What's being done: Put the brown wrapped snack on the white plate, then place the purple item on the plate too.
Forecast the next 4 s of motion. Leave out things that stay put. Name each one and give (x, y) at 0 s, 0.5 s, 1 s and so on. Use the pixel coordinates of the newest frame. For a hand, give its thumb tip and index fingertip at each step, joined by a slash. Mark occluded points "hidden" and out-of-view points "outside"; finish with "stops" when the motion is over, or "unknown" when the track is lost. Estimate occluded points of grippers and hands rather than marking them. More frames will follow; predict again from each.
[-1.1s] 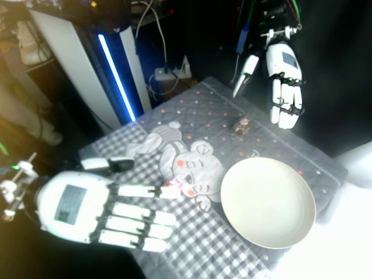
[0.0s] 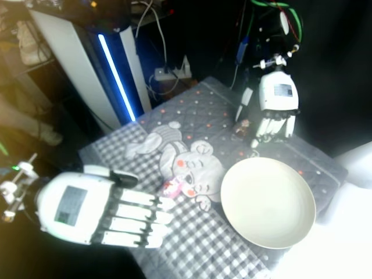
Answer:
brown wrapped snack: (243, 127) (261, 132) (265, 145) (259, 163) (253, 181) (253, 181) (253, 181) (253, 181) hidden
left robot hand: (138, 181)/(175, 204) (139, 181)/(175, 204) (147, 176)/(181, 195) (158, 168)/(190, 182) (169, 159)/(199, 168) (169, 170)/(193, 177) (169, 182)/(187, 187) (169, 198)/(188, 200) (246, 171)/(264, 174)
right robot hand: (237, 121)/(253, 146) (253, 125)/(278, 146) (251, 119)/(280, 138) (238, 105)/(267, 125) (224, 92)/(255, 113) (225, 91)/(256, 113) (226, 90)/(257, 113) (223, 92)/(253, 115) (223, 91)/(251, 113)

